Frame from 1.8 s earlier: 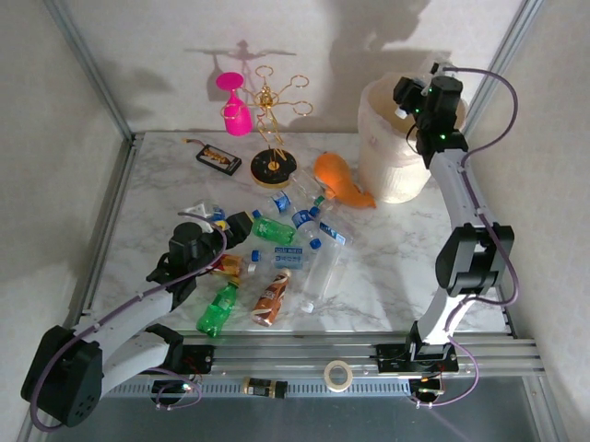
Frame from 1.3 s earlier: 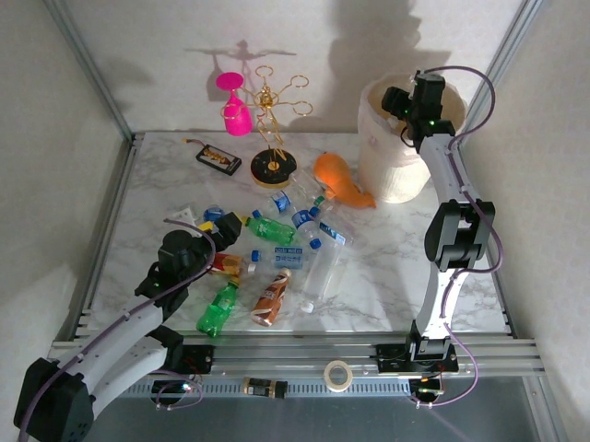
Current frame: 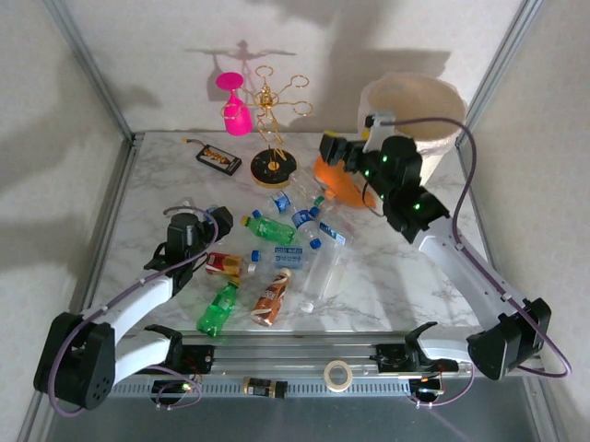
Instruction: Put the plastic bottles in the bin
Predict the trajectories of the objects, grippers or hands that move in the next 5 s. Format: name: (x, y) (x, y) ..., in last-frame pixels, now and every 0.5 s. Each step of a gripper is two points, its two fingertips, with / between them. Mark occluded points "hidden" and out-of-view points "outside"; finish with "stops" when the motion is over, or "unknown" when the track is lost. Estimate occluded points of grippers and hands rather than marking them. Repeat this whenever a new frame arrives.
blue-label bottle with white cap: (213, 227) (213, 227) (213, 227) (211, 227) (212, 198) (240, 194) (266, 200) (277, 205) (281, 201) (320, 167) (382, 106)
robot's left gripper: (203, 222)/(229, 211) (206, 226)/(233, 216) (209, 235)/(233, 226) (213, 237)/(229, 232) (213, 212)/(229, 208) (243, 209)/(258, 211) (272, 224)/(286, 231) (278, 224)/(292, 233) (270, 218)/(292, 231) (234, 212)/(262, 212) (226, 219)/(251, 211)
robot's right gripper: (328, 131)/(363, 129) (299, 193)/(329, 191) (294, 197)/(324, 197) (295, 197)/(324, 196) (294, 194)/(324, 194) (274, 199)/(298, 192) (267, 203)/(287, 196) (267, 204)/(284, 198) (272, 201)/(282, 198) (312, 172)/(326, 171) (386, 79)/(405, 82)

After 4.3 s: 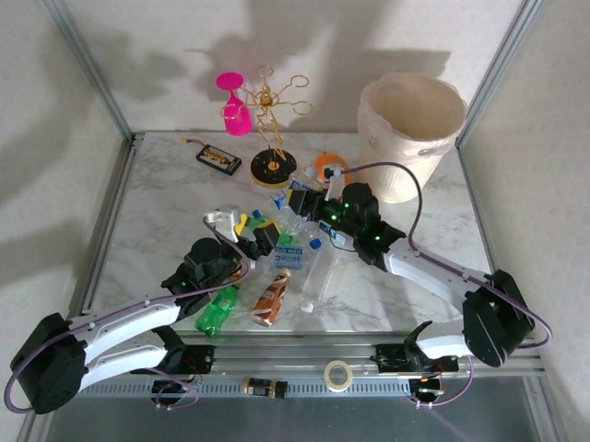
blue-label bottle with white cap: (295, 192) (357, 130) (409, 85) (414, 99) hidden hidden hidden hidden hidden hidden hidden
robot's left gripper: (251, 214)/(278, 222) (226, 218)/(252, 212) (225, 222)/(250, 214) (220, 221)/(245, 213) (219, 224)/(245, 216) (216, 233)/(245, 226) (222, 272)/(252, 267) (223, 292)/(256, 291) (223, 292)/(253, 292) (226, 294)/(249, 296) (228, 292)/(245, 294)
robot's right gripper: (289, 190)/(301, 189) (348, 118)/(366, 118) (410, 65)/(429, 71) (412, 88)/(429, 94) (405, 80)/(436, 91) (392, 85)/(428, 94) (337, 138)/(370, 141) (339, 147)/(371, 151) (340, 150)/(371, 153) stops

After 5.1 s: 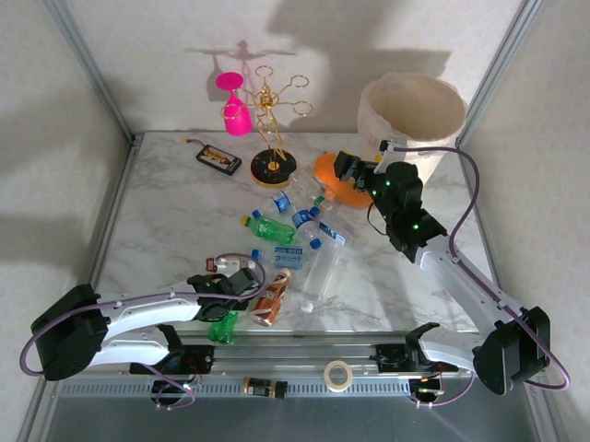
green bottle with yellow cap: (226, 315) (237, 280) (247, 234) (251, 224) (251, 220) (259, 214) (296, 179) (373, 114) (411, 88) (413, 92) hidden
robot's left gripper: (228, 292)/(245, 293) (234, 254)/(251, 252) (238, 201)/(251, 196) (246, 195)/(256, 190) (243, 200)/(252, 194) (233, 201)/(250, 189) (209, 203)/(230, 190) (224, 219)/(248, 207) (234, 225)/(256, 214) (234, 227)/(256, 217) (237, 229)/(260, 220)
robot's right gripper: (343, 150)/(375, 154) (334, 155)/(364, 156) (291, 202)/(313, 186) (254, 245)/(271, 226) (248, 242)/(257, 231) (251, 240)/(260, 230) (287, 206)/(300, 198) (360, 124)/(380, 122) (410, 90)/(430, 95) (401, 102)/(419, 106) (394, 96)/(426, 104)

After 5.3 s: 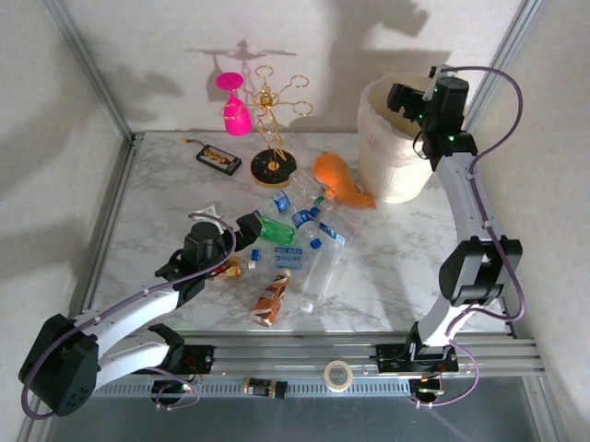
tall clear unlabeled bottle: (322, 274) (322, 274) (322, 274) (322, 274) (323, 276) (327, 279) (332, 281) (336, 277) (340, 238) (366, 160) (416, 102)
robot's left gripper: (237, 226)/(260, 218) (239, 217)/(264, 212) (239, 214)/(264, 209) (231, 221)/(257, 213) (231, 224)/(256, 216) (232, 225)/(256, 216) (231, 226)/(256, 217) (230, 227)/(254, 218) (229, 227)/(253, 217) (230, 223)/(254, 214) (224, 227)/(247, 217)
robot's right gripper: (398, 86)/(431, 94) (350, 108)/(386, 108) (305, 200)/(338, 199) (314, 238)/(344, 245) (313, 248)/(341, 256) (321, 257)/(347, 265) (325, 259)/(345, 266) (328, 258)/(343, 263) (327, 223)/(342, 225) (353, 132)/(371, 133) (415, 69)/(433, 74)

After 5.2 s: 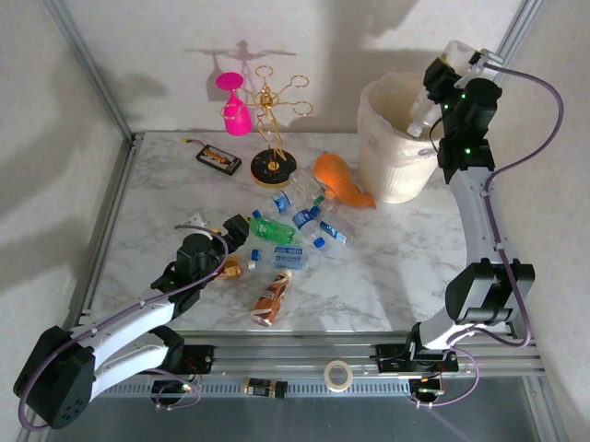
tall clear unlabeled bottle: (439, 87) (428, 98) hidden hidden hidden hidden hidden hidden hidden hidden hidden
robot's left gripper: (223, 227)/(246, 217) (222, 228)/(246, 218) (222, 228)/(245, 218) (222, 229)/(245, 218) (219, 242)/(241, 227) (212, 260)/(230, 237) (216, 270)/(230, 243) (214, 266)/(228, 240) (208, 269)/(226, 243) (213, 283)/(230, 258) (215, 278)/(230, 259)
robot's right gripper: (440, 57)/(457, 65) (431, 68)/(447, 76) (413, 80)/(434, 90) (416, 58)/(448, 70) (339, 115)/(373, 113) (299, 171)/(330, 164) (295, 187)/(325, 181) (296, 188)/(327, 182) (298, 191)/(328, 185) (298, 193)/(328, 188) (305, 193)/(336, 192)

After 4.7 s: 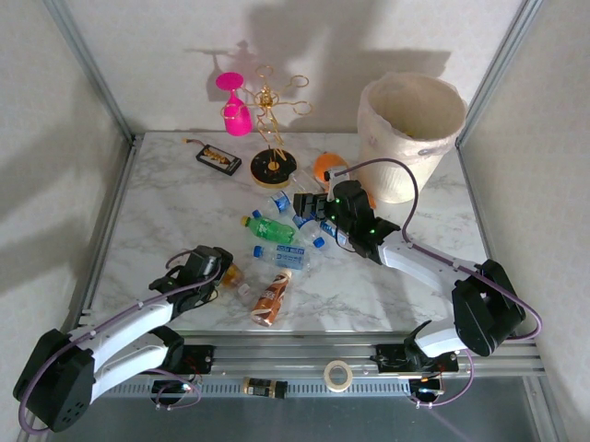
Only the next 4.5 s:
bottle with red and gold label: (228, 274) (229, 274) (224, 247) (240, 229) (251, 219) (256, 222) (261, 220) (302, 181) (352, 132) (403, 83)
robot's left gripper: (214, 281)/(230, 257) (215, 276)/(228, 259) (210, 246)/(220, 232) (224, 213)/(235, 202) (239, 214)/(248, 205) (243, 216)/(253, 208) (239, 216)/(254, 204) (220, 206)/(234, 191) (218, 218)/(232, 201) (223, 222)/(235, 205)
robot's right gripper: (298, 193)/(328, 189) (304, 196)/(334, 196) (282, 212)/(305, 203) (255, 238)/(272, 222) (248, 236)/(263, 221) (250, 234)/(256, 226) (254, 231)/(262, 224) (277, 211)/(288, 204) (329, 145)/(345, 141) (394, 84)/(412, 85)

